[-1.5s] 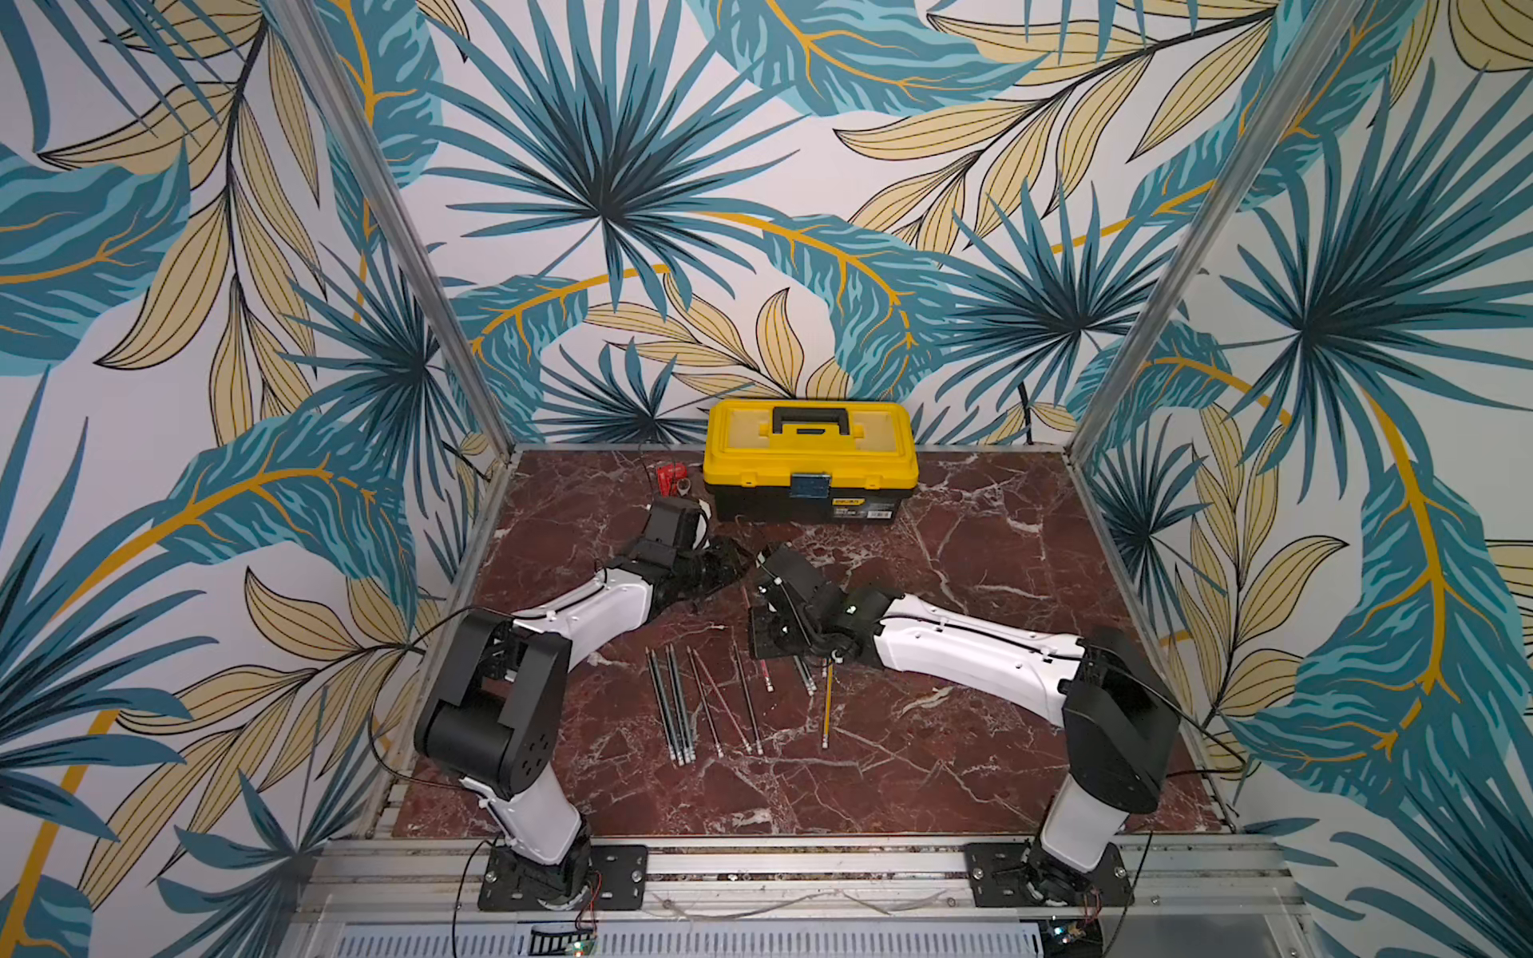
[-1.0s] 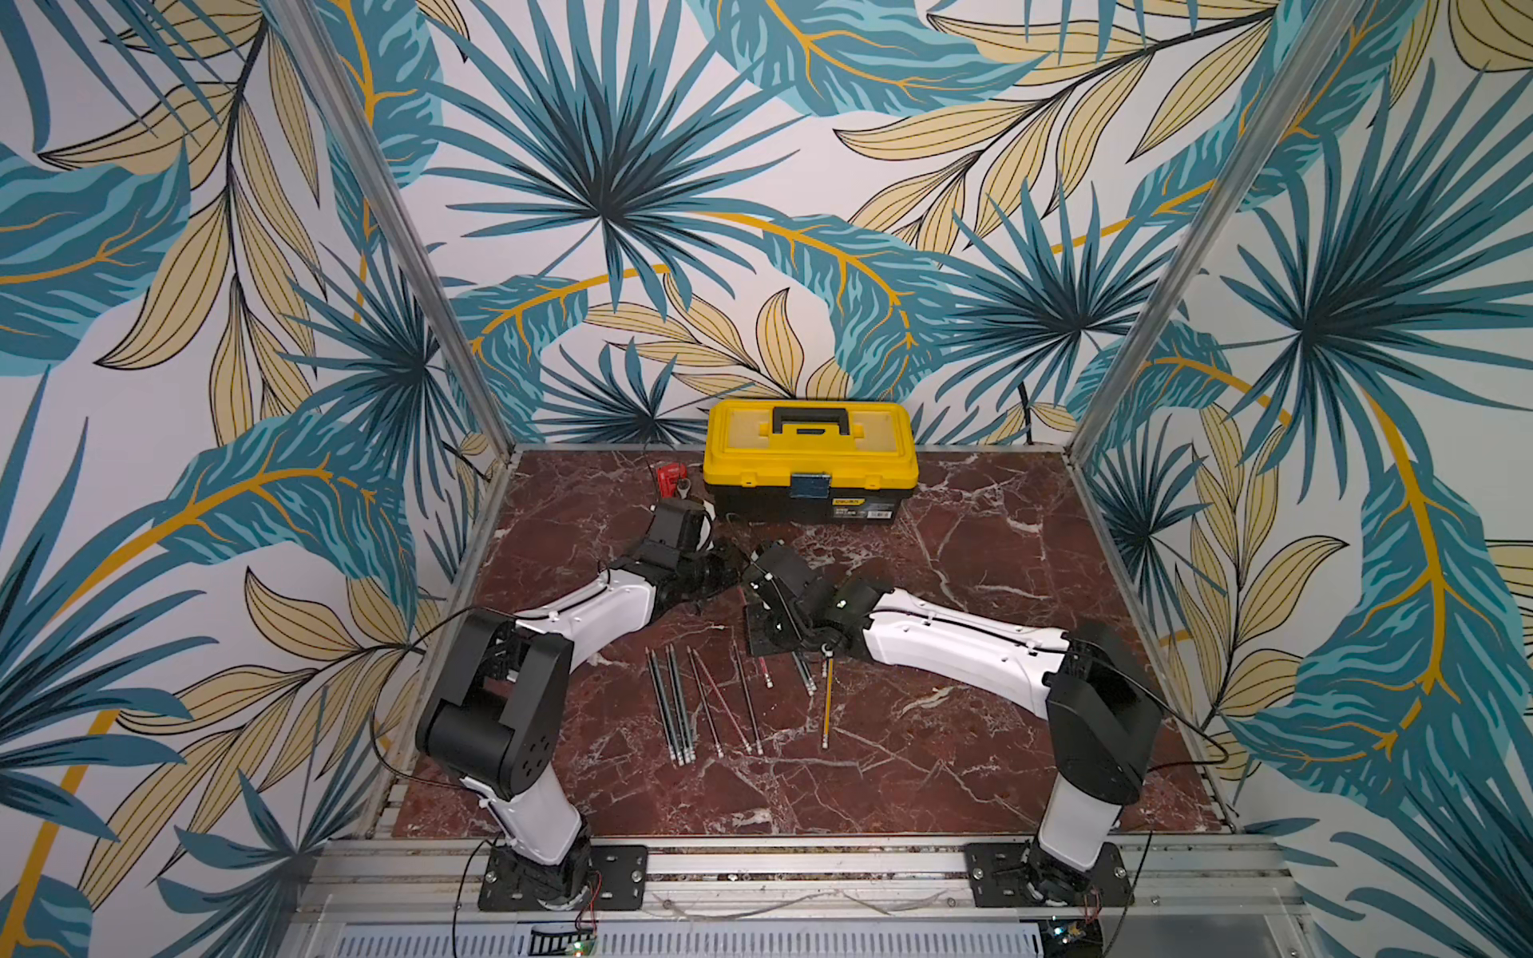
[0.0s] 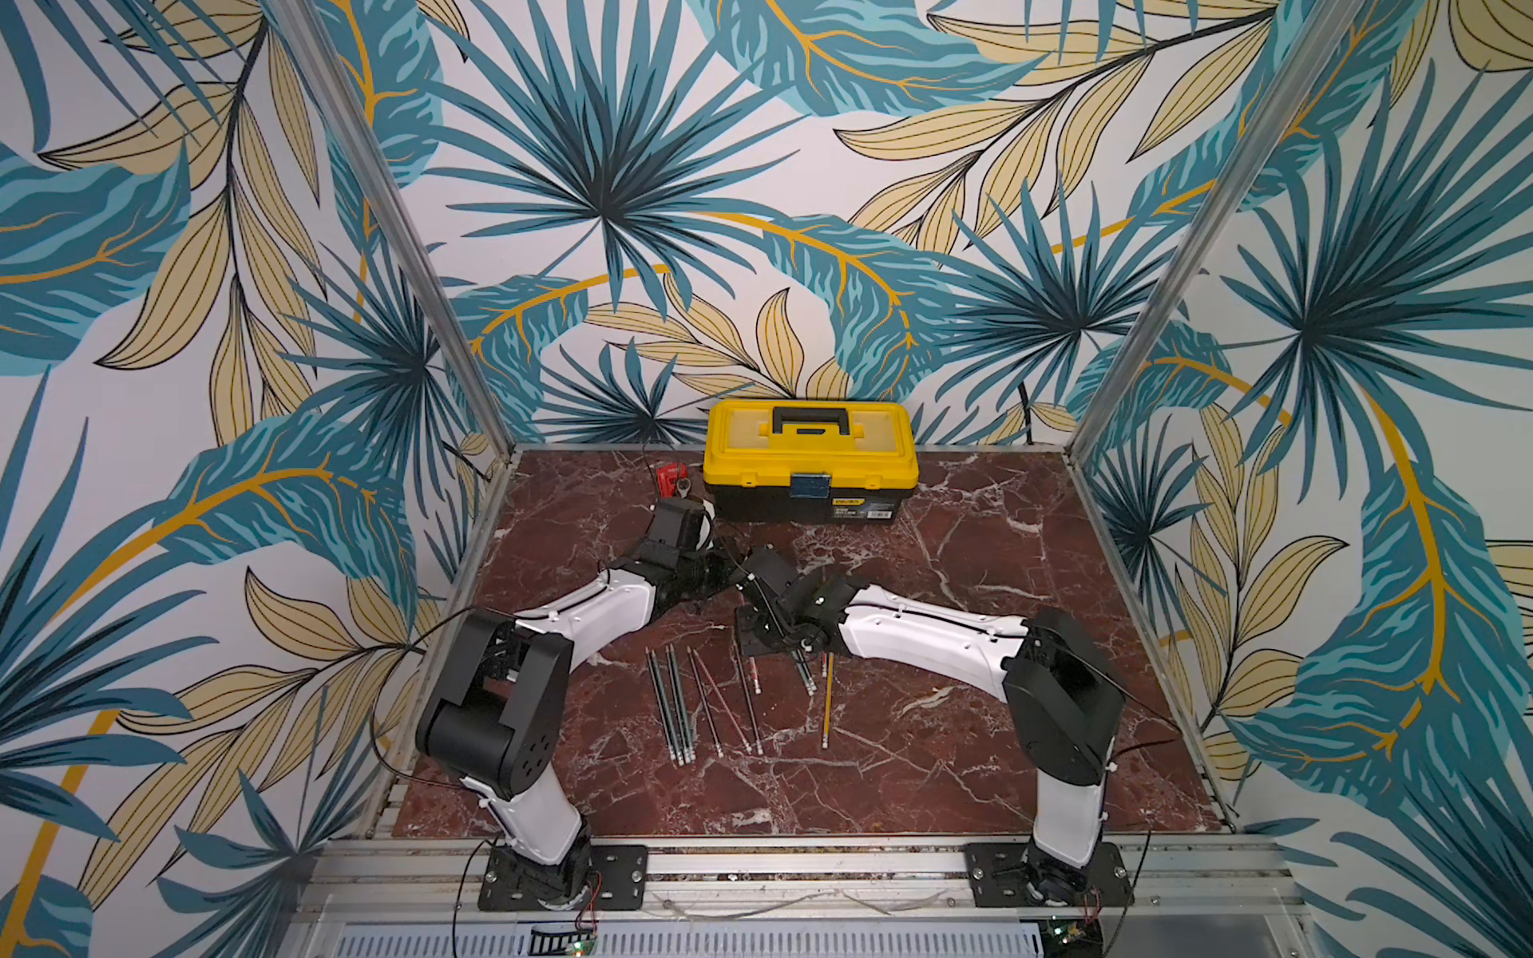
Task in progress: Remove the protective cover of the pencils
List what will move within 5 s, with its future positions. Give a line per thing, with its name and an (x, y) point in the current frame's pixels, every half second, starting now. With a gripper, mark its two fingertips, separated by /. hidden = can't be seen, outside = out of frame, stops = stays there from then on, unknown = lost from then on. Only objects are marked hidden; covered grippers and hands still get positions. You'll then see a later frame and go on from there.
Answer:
red pencil: (747, 637) (754, 653) (761, 669) (762, 680) stops
robot's left gripper: (747, 564)/(750, 563) (737, 565)/(740, 564) (732, 565)/(734, 563) (734, 584)/(737, 582) (731, 592)/(734, 590) (730, 593)/(734, 591) (730, 594)/(735, 590) (730, 594)/(735, 590) (716, 566)/(724, 559) (704, 572)/(714, 565) (704, 572)/(714, 564)
robot's right gripper: (740, 633)/(755, 631) (734, 640)/(737, 640) (755, 669)/(757, 668) (760, 681)/(763, 681) (760, 686)/(763, 685) (756, 686)/(765, 685) (749, 688)/(758, 687) (762, 672)/(772, 670) (787, 653)/(798, 650) stops

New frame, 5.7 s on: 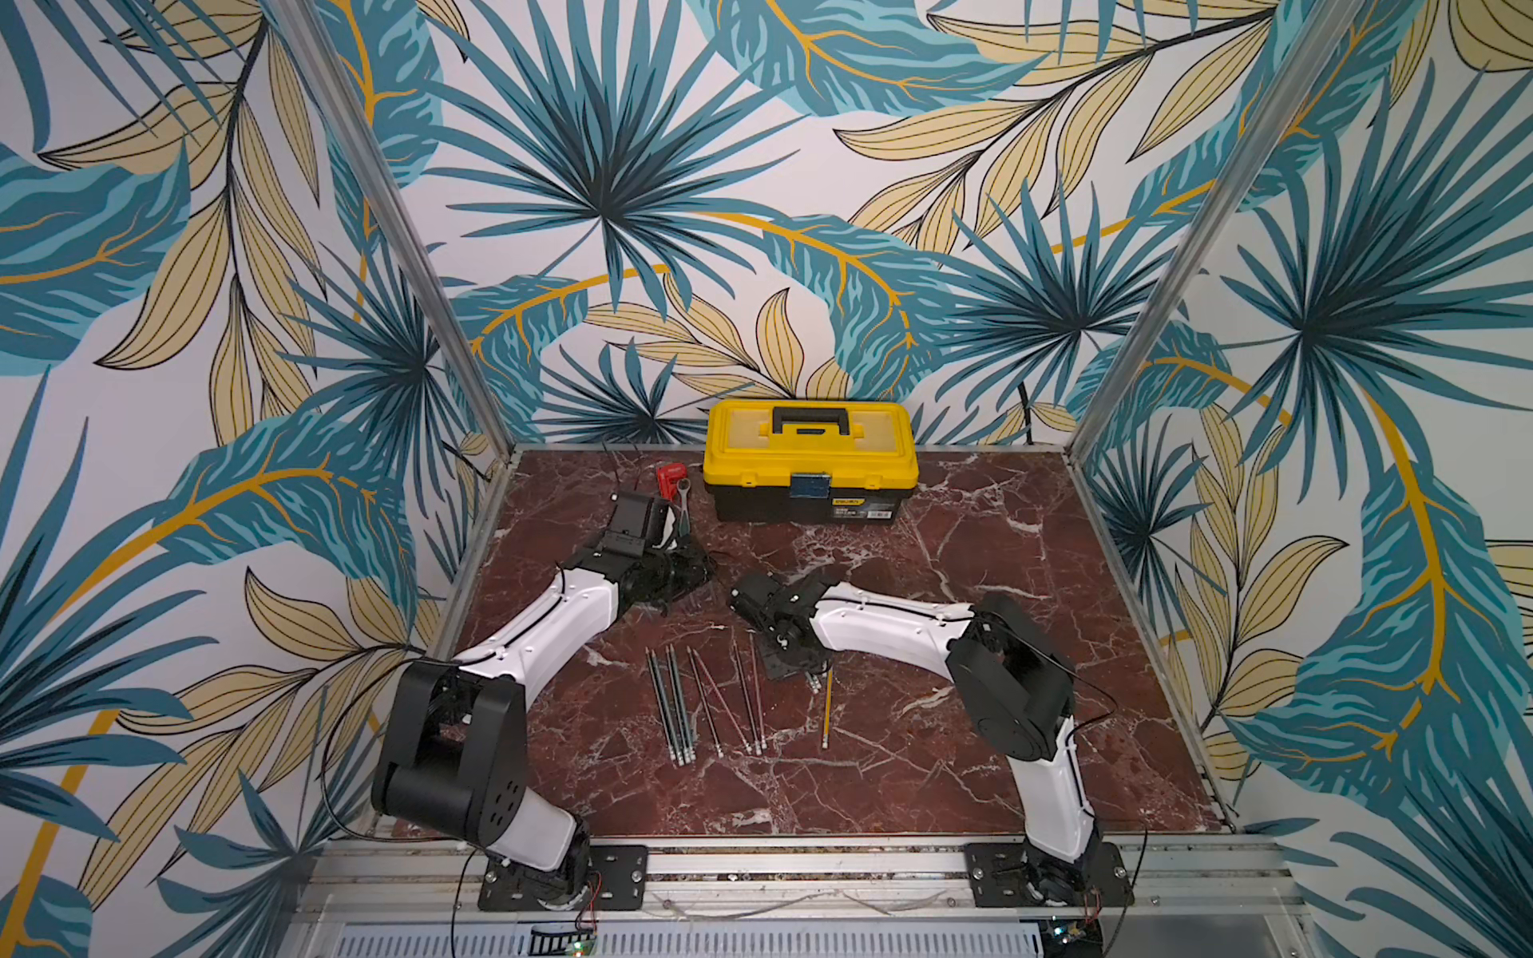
blue pencil: (793, 644) (793, 644) (793, 644) (793, 644) (793, 644) (792, 644) (785, 644) (776, 641) (767, 636) stops
robot's left gripper: (705, 572)/(716, 565) (706, 574)/(716, 567) (706, 575)/(716, 568) (707, 575)/(717, 568) (708, 575)/(718, 568) (707, 578)/(717, 571) (713, 577)/(722, 569) (720, 576)/(729, 568) (738, 579)/(749, 571) stops
robot's right gripper: (789, 660)/(795, 657) (789, 659)/(796, 656) (791, 649)/(798, 646) (789, 652)/(798, 649) (788, 656)/(796, 653) (786, 656)/(790, 654) (781, 655)/(783, 654) (778, 650)/(780, 650) (766, 644)/(768, 644) stops

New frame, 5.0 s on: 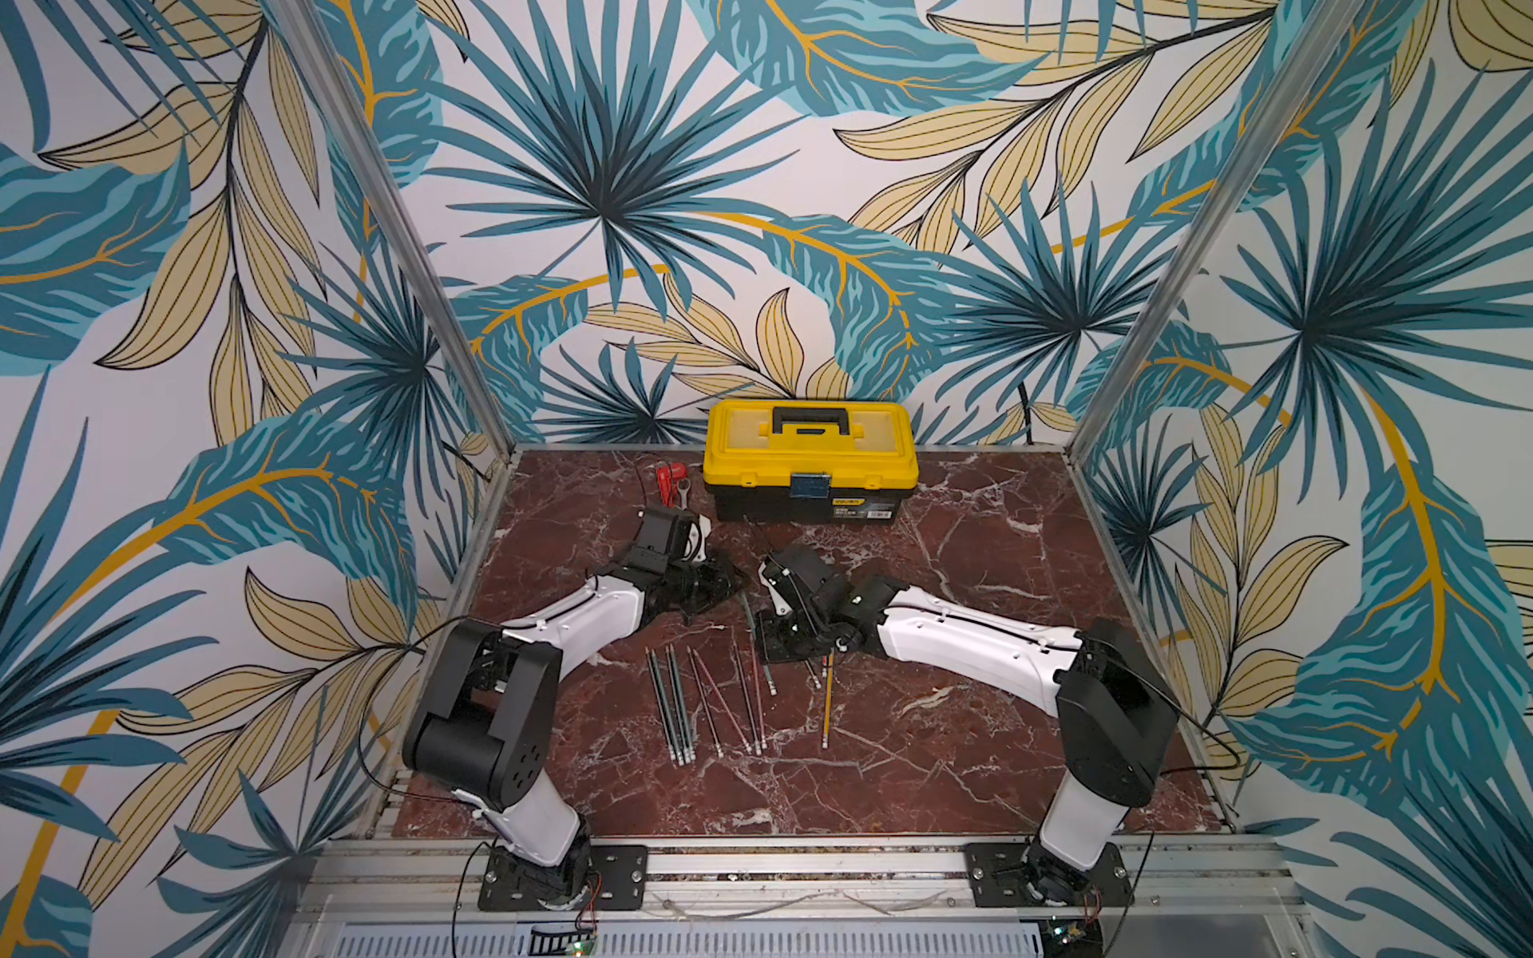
blue pencil: (759, 637) (755, 642) (757, 645) (761, 661) (768, 679) stops
robot's right gripper: (758, 645)/(759, 645) (747, 647)/(763, 645) (745, 647)/(748, 647) (752, 661)/(755, 661) (766, 697)/(768, 696) (775, 699)/(778, 699) (769, 693)/(776, 692) (778, 688)/(790, 686) (789, 640)/(805, 637) stops

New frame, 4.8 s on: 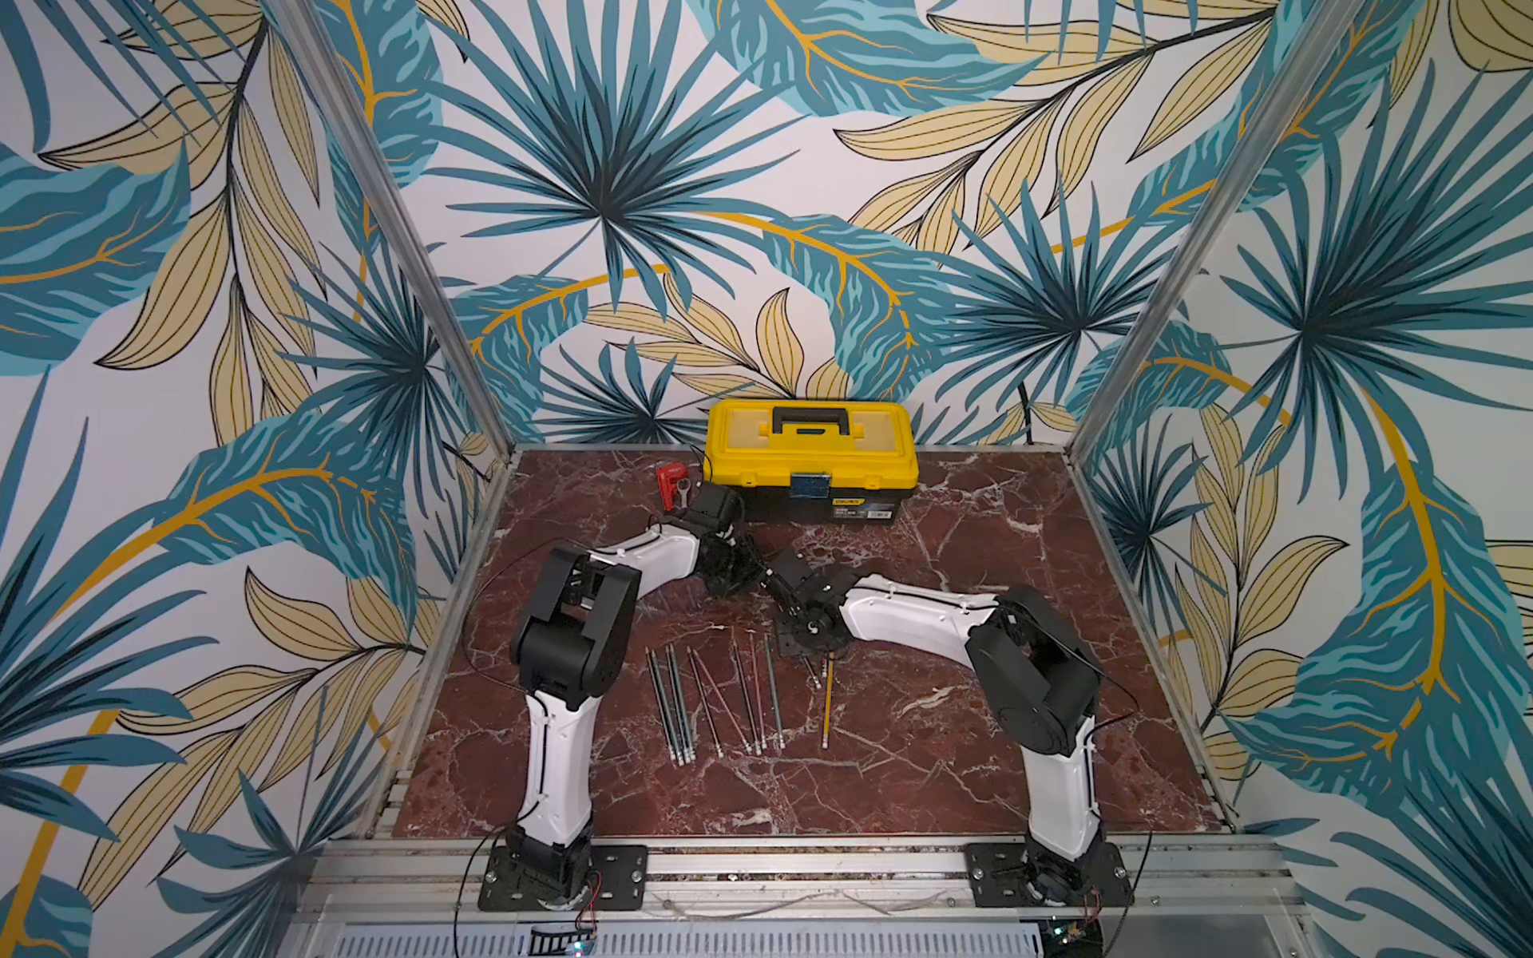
dark green pencil: (802, 639) (802, 639) (800, 637) (793, 630) (786, 623) (782, 619) (781, 618) (779, 616) (776, 614) (776, 617) (781, 630)
robot's right gripper: (791, 642)/(808, 639) (796, 638)/(806, 636) (798, 639)/(800, 638) (796, 633)/(798, 633) (786, 624)/(788, 624) (785, 624)/(786, 624) (783, 622)/(785, 622) (779, 615)/(780, 615) (775, 614)/(780, 613) (773, 617)/(777, 616) (776, 634)/(778, 634)

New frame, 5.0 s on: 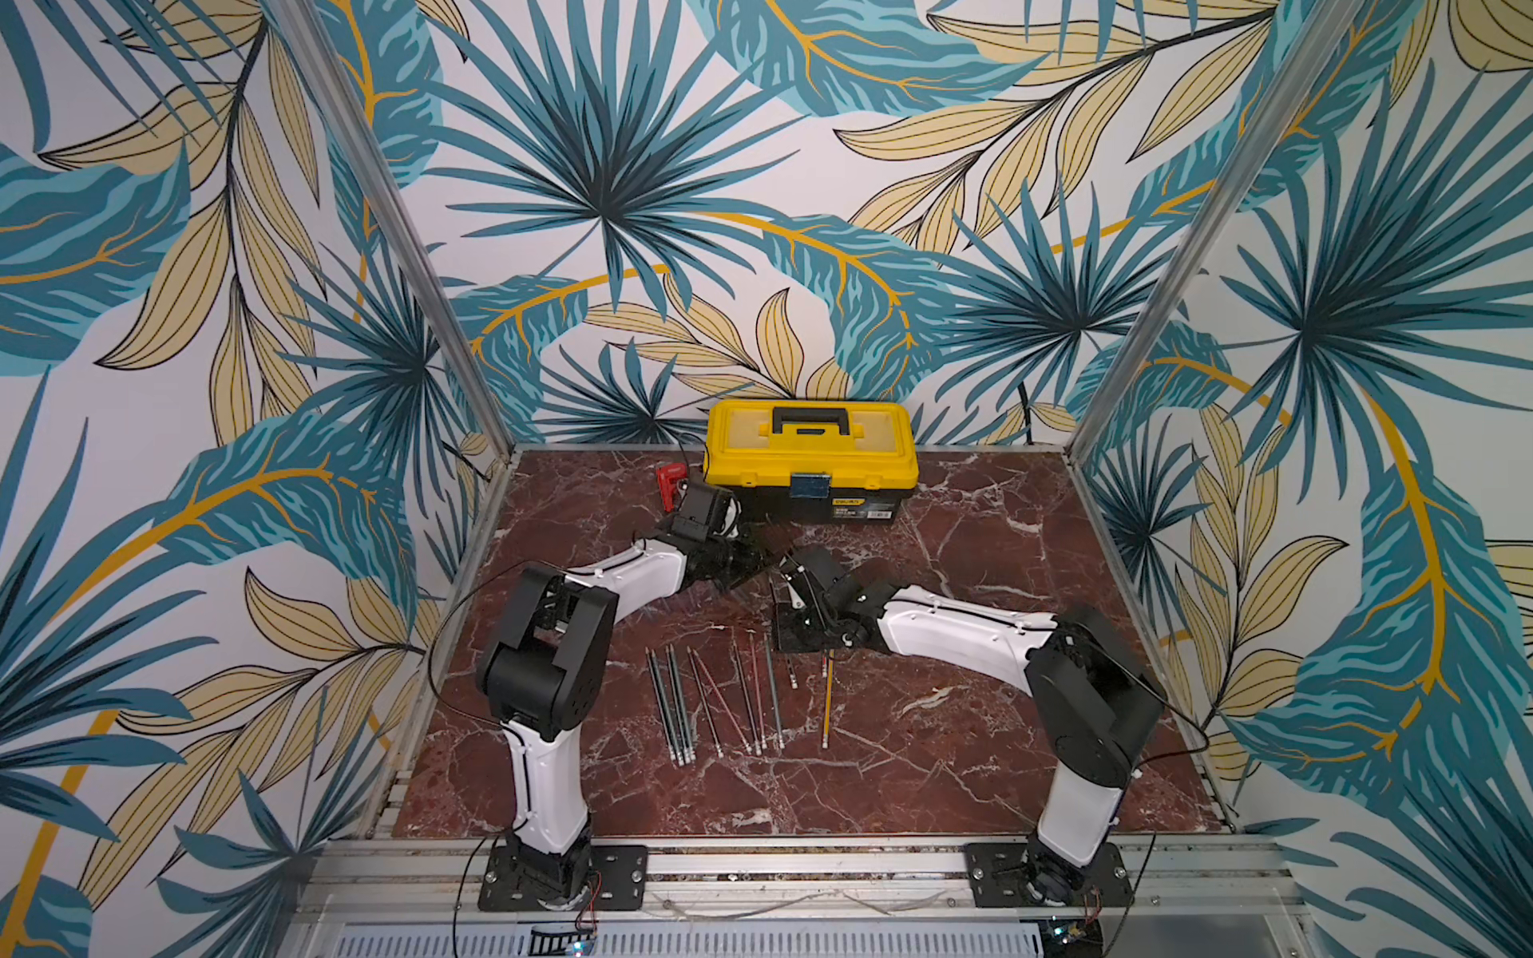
dark green pencil: (781, 630) (798, 668) (788, 685) stops
robot's left gripper: (771, 560)/(774, 558) (770, 559)/(773, 557) (769, 571)/(772, 570) (762, 574)/(765, 572) (753, 583)/(756, 581) (754, 584)/(757, 581) (752, 588)/(758, 583) (752, 585)/(758, 581) (749, 576)/(755, 572) (747, 563)/(753, 559) (746, 555)/(752, 550)
robot's right gripper: (776, 634)/(778, 634) (793, 671)/(795, 671) (781, 687)/(784, 687) (778, 685)/(785, 685) (787, 671)/(796, 671) (817, 629)/(832, 628) (825, 613)/(840, 612) (820, 614)/(834, 613) (819, 619)/(831, 618) (816, 620)/(826, 620) (818, 621)/(819, 621)

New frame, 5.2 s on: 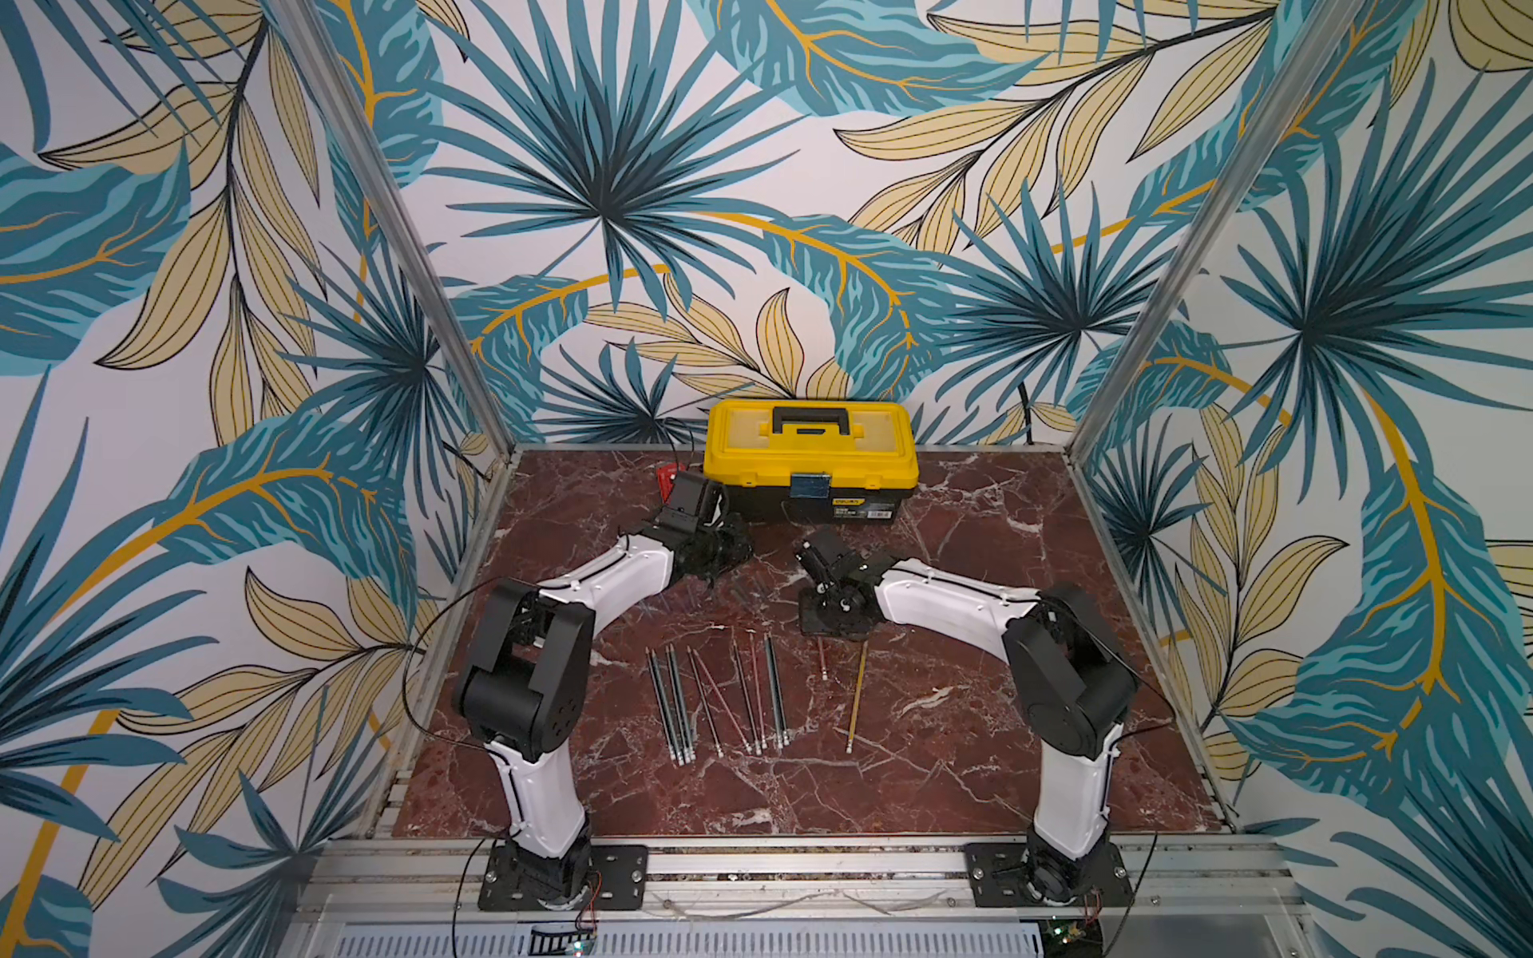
red pencil: (817, 630) (801, 623) (794, 624) (791, 631) (803, 658) (803, 702) stops
yellow pencil: (858, 697) (874, 701) (896, 708) (923, 717) (953, 731) (988, 748) (1025, 773) (1047, 789) (1051, 790) (1040, 783) (1028, 776)
robot's left gripper: (749, 549)/(755, 545) (763, 549)/(773, 544) (773, 564)/(785, 558) (781, 569)/(784, 567) (799, 582)/(802, 581) (790, 545)/(793, 544) (785, 558)/(796, 551) (780, 560)/(795, 552) stops
robot's right gripper: (816, 622)/(818, 622) (799, 615)/(800, 615) (789, 617)/(791, 617) (781, 623)/(783, 623) (802, 647)/(804, 647) (802, 695)/(804, 695) (835, 654)/(875, 663) (1032, 674)/(1064, 713) (1063, 711)/(1088, 753) (1059, 722)/(1080, 760) (1032, 688)/(1049, 713)

